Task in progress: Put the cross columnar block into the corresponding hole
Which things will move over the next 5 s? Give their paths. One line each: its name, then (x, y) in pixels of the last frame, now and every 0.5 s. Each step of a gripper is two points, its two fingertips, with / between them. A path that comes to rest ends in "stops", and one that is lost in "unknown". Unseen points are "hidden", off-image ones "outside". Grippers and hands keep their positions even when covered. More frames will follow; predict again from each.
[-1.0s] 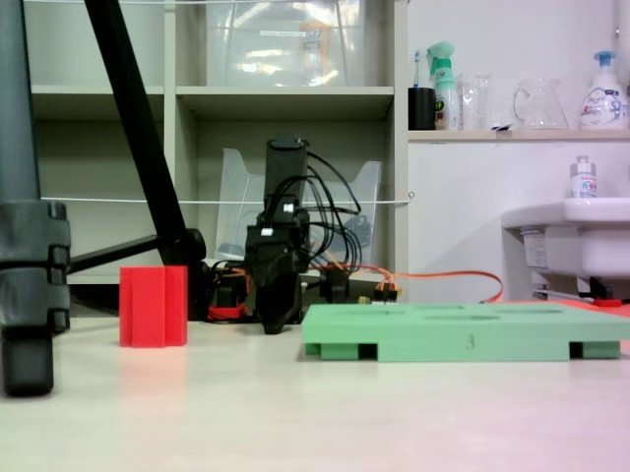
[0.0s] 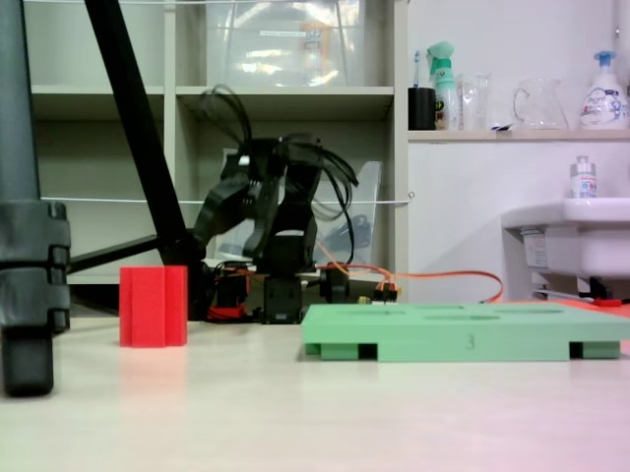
red cross-shaped block: (154, 306) (154, 306) (154, 306) (154, 306) (154, 306) (155, 306) (164, 296) (230, 286) (310, 276) (375, 270) (377, 285)
black robot gripper: (195, 246)/(247, 259) (169, 250)/(233, 266) (142, 254)/(219, 274) (116, 259)/(205, 282) (106, 281)/(194, 301) (110, 286)/(194, 303) (129, 274)/(208, 289) (196, 264)/(274, 276) (275, 257)/(352, 264) (339, 254)/(416, 258) (341, 268)/(418, 274)

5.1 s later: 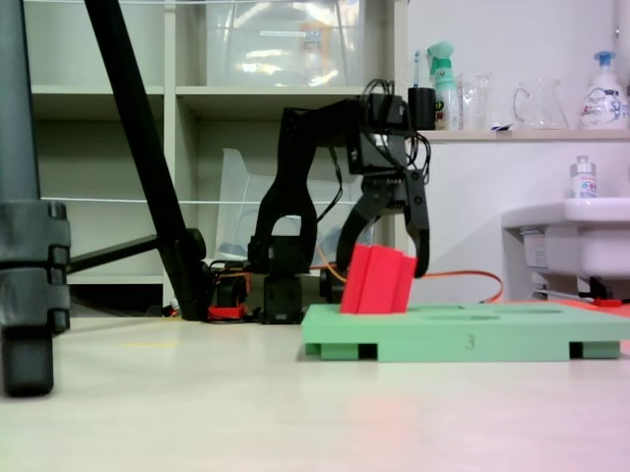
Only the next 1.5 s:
red cross-shaped block: (377, 288) (371, 305) stops
black robot gripper: (342, 271)/(418, 277) (330, 273)/(414, 288) (368, 142)/(375, 142) (295, 299)/(302, 299)

